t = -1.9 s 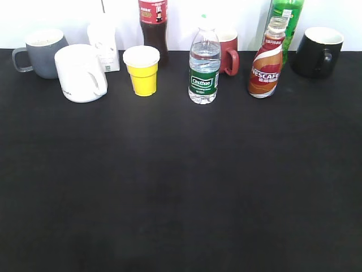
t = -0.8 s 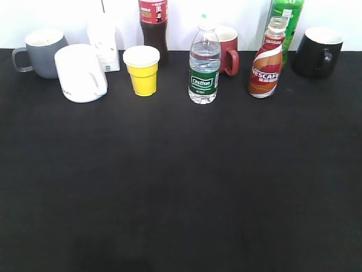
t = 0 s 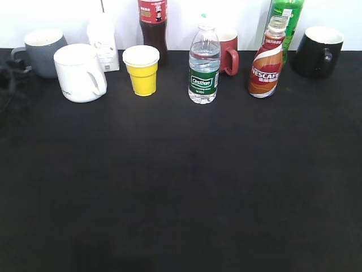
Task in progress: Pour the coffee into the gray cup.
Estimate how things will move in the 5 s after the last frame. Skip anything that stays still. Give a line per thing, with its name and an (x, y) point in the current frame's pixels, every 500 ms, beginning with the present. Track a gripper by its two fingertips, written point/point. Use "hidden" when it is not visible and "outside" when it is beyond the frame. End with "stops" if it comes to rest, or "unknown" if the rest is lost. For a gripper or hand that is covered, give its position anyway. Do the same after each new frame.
gray mug: (44, 54) (43, 54) (66, 55) (88, 55) (108, 65) (123, 80) (123, 75) (122, 71) (122, 69) (122, 69) (130, 83)
Nescafe coffee bottle: (268, 60) (268, 60) (268, 60) (268, 60) (268, 60) (268, 60) (268, 60) (268, 60) (269, 58) (286, 22) (228, 21)
robot's left gripper: outside/(23, 66) (16, 59)/(26, 59) outside/(1, 18) (18, 32)/(22, 32) (93, 64)/(97, 65) (95, 68)/(99, 69) (95, 61)/(99, 62) (95, 59)/(98, 60) (94, 56)/(98, 57) (94, 56)/(98, 57) (104, 60)/(108, 62)
robot's right gripper: outside outside outside outside outside outside (312, 85)/(344, 83) (259, 74)/(291, 74) (246, 69)/(274, 69) (259, 49)/(285, 46) (195, 51)/(221, 31)

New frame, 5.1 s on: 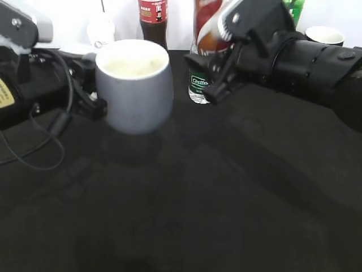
gray mug: (131, 86) (140, 115) (147, 121) (148, 120) (148, 120) (148, 121) (148, 121) (149, 122) (149, 122) (149, 123) (150, 119)
Nescafe coffee bottle: (214, 24) (199, 39) (198, 39) (198, 36) (197, 34) (197, 34) (197, 35) (196, 35) (196, 34) (196, 33) (198, 26)
robot's left gripper: (105, 63)/(109, 65) (120, 84)/(123, 86) (127, 86)/(130, 89) (127, 87)/(130, 89) (127, 87)/(130, 89) (128, 87)/(131, 90) (128, 87)/(131, 90) (128, 87)/(131, 90) (128, 87)/(131, 90) (128, 88)/(131, 90) (130, 83)/(133, 86)
robot's right gripper: (192, 58)/(216, 35) (198, 66)/(209, 29) (202, 55)/(208, 16) (202, 41)/(207, 2) (203, 40)/(206, 1) (203, 40)/(206, 0) (203, 40)/(206, 0) (203, 37)/outside (203, 36)/outside (203, 36)/outside (199, 36)/outside

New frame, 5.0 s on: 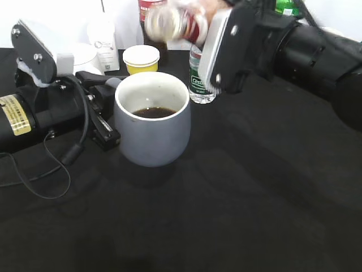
gray mug: (150, 118) (139, 108) (45, 65) (7, 42) (34, 55) stops
Nescafe coffee bottle: (198, 25) (226, 8) (226, 8) (226, 8) (226, 11) (226, 11) (245, 18) (269, 27) (294, 35) (265, 60) (264, 61)
robot's left gripper: (130, 83)/(133, 86) (117, 77)/(120, 79) outside outside (15, 54)/(18, 54) (10, 55)/(23, 55) outside/(4, 66) (33, 43)/(51, 48) (65, 51)/(82, 58) (65, 51)/(82, 58) (60, 100)/(77, 106)
robot's right gripper: (199, 36)/outside (191, 35)/(219, 25) (191, 35)/(219, 25) (191, 35)/(219, 25) (191, 39)/(220, 29) (191, 40)/(220, 30) (191, 40)/(220, 30) (294, 6)/(327, 0) (265, 58)/(290, 54) (241, 77)/(266, 73) (273, 96)/(303, 91)

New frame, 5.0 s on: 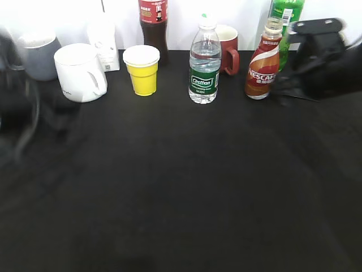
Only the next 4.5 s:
robot's left gripper: (60, 100)/(77, 106) outside/(8, 140) outside outside outside outside outside stops
robot's right gripper: (273, 96)/(303, 91) (333, 132)/outside outside outside outside outside outside stops

